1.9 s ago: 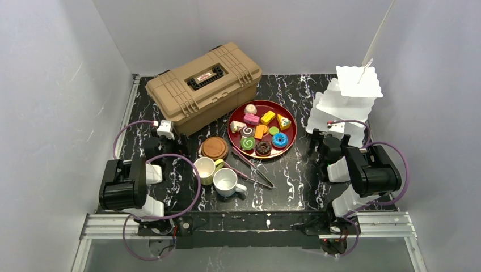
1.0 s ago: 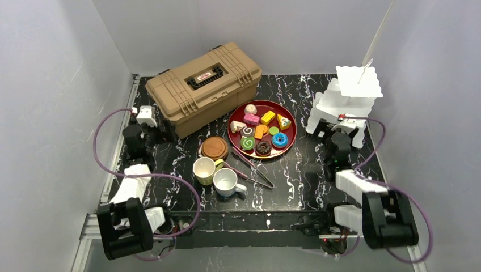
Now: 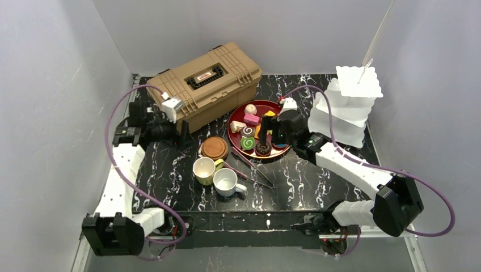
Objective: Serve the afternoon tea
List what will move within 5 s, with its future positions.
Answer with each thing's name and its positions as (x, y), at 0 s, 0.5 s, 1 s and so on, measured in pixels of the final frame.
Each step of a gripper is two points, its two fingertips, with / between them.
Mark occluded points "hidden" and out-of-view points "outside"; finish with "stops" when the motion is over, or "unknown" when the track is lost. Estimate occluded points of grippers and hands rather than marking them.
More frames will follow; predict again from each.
tan toolbox: (204, 89) (204, 83) (206, 75) (204, 72) stops
robot's left gripper: (182, 137)/(195, 143) (186, 129)/(198, 134) (173, 104)/(188, 106) (172, 107)/(187, 108) (198, 101)/(211, 106) (191, 95)/(206, 98) (187, 103)/(205, 109) (187, 112)/(205, 117) (187, 111)/(205, 115) (189, 117)/(206, 122) (191, 121)/(207, 127)
robot's right gripper: (259, 134)/(279, 132) (261, 130)/(282, 128) (264, 129)/(285, 127) (261, 118)/(282, 116) (269, 111)/(290, 110) (300, 84)/(323, 88) (325, 65)/(350, 72) (353, 66)/(377, 76) (355, 76)/(368, 82) (325, 77)/(348, 85) (297, 111)/(320, 116)

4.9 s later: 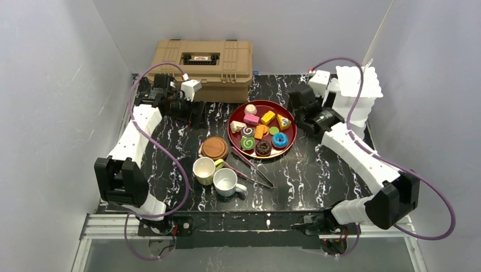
red round tray of pastries: (262, 129) (262, 129) (262, 129) (262, 129) (248, 132) (230, 131) stops
round wooden coasters: (214, 148) (214, 148) (214, 148) (214, 148) (207, 152) (194, 158) stops
robot's right gripper: (299, 103)/(322, 108) (296, 137)/(312, 141) (294, 133)/(305, 137) (294, 137)/(295, 137) (282, 139)/(282, 139) (262, 135)/(263, 136) (258, 127)/(276, 129) (333, 61)/(356, 70) (352, 66)/(372, 76) (354, 71)/(366, 77) (361, 69)/(369, 73)

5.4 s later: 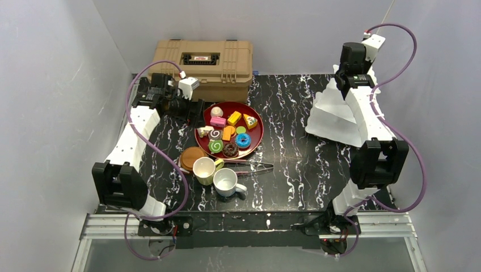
white tiered cake stand: (342, 107) (322, 107) (306, 111) stops
robot's left gripper: (188, 118)/(206, 125) (187, 119)/(205, 126) (186, 118)/(204, 126) (186, 119)/(203, 127) (184, 122)/(202, 130) (181, 122)/(200, 130) stops
robot's right gripper: (361, 72)/(361, 72) (337, 66)/(337, 66) (322, 78)/(322, 78) (311, 78)/(324, 82) (304, 83)/(329, 89) (257, 144)/(277, 136) (249, 170)/(264, 159) (251, 163)/(262, 153) (249, 164)/(258, 154) (250, 163)/(252, 160) (254, 163)/(254, 163)

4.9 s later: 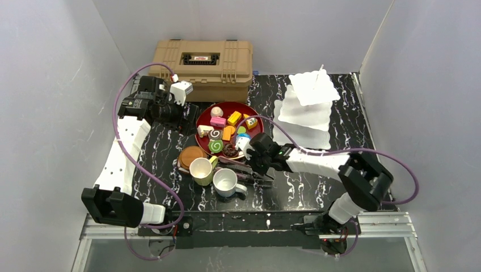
pink-tipped metal tongs: (243, 172) (244, 151) (227, 126) (223, 133) (222, 133) stops
robot's left gripper: (178, 124)/(197, 132) (181, 123)/(200, 132) (194, 126)/(201, 149) (197, 139)/(199, 158) (197, 137)/(199, 162) (194, 132)/(197, 159) (200, 135)/(201, 142) (203, 143)/(203, 145) stops
robot's right gripper: (253, 169)/(253, 169) (258, 151)/(258, 151) (240, 126)/(240, 126) (234, 136)/(234, 136) (232, 136)/(232, 136) (232, 137)/(232, 137) (230, 134)/(230, 134) (228, 144)/(233, 123) (229, 155)/(230, 131) (222, 158)/(223, 133) (225, 157)/(227, 133)

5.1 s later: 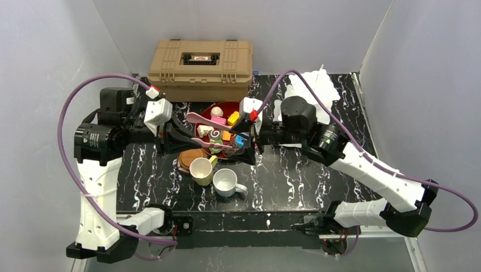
pink-tipped metal tongs: (219, 134) (218, 133) (223, 130) (228, 126) (227, 113) (224, 97) (223, 86) (223, 88) (224, 90) (225, 94) (224, 96)
robot's left gripper: (203, 142)/(203, 144) (203, 141)/(203, 143) (204, 139)/(204, 141) (205, 127)/(204, 129) (200, 115)/(199, 117) (198, 98)/(198, 100) (198, 96)/(198, 97) (198, 97)/(198, 99) (198, 99)/(198, 101) (198, 103)/(198, 105) (198, 103)/(198, 105)
robot's right gripper: (225, 156)/(228, 133) (223, 154)/(226, 131) (225, 158)/(228, 134) (236, 147)/(244, 120) (242, 138)/(254, 112) (238, 98)/(248, 77) (248, 102)/(247, 78) (244, 104)/(241, 83) (241, 100)/(240, 83) (247, 113)/(247, 88) (243, 113)/(243, 92)

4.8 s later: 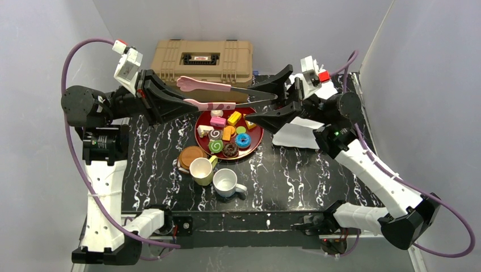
pink-tipped metal tongs: (225, 95) (223, 98) (225, 103) (225, 104) (227, 106) (228, 106) (227, 104) (227, 104) (220, 100) (211, 102) (216, 124)
robot's left gripper: (198, 103)/(198, 105) (198, 105)/(198, 107) (198, 99)/(199, 111) (196, 96)/(198, 117) (192, 104)/(192, 124) (195, 115)/(194, 125) (194, 119)/(194, 121) (193, 119)/(193, 121) (188, 112)/(188, 114) (186, 115)/(186, 117) (193, 148)/(194, 150)
robot's right gripper: (245, 115)/(245, 90) (242, 109)/(243, 95) (242, 108)/(243, 98) (243, 110)/(243, 101) (243, 110)/(243, 101) (243, 108)/(244, 100) (244, 108)/(244, 97) (246, 121)/(248, 103) (251, 136)/(253, 114) (259, 123)/(266, 94) (236, 119)/(235, 95)

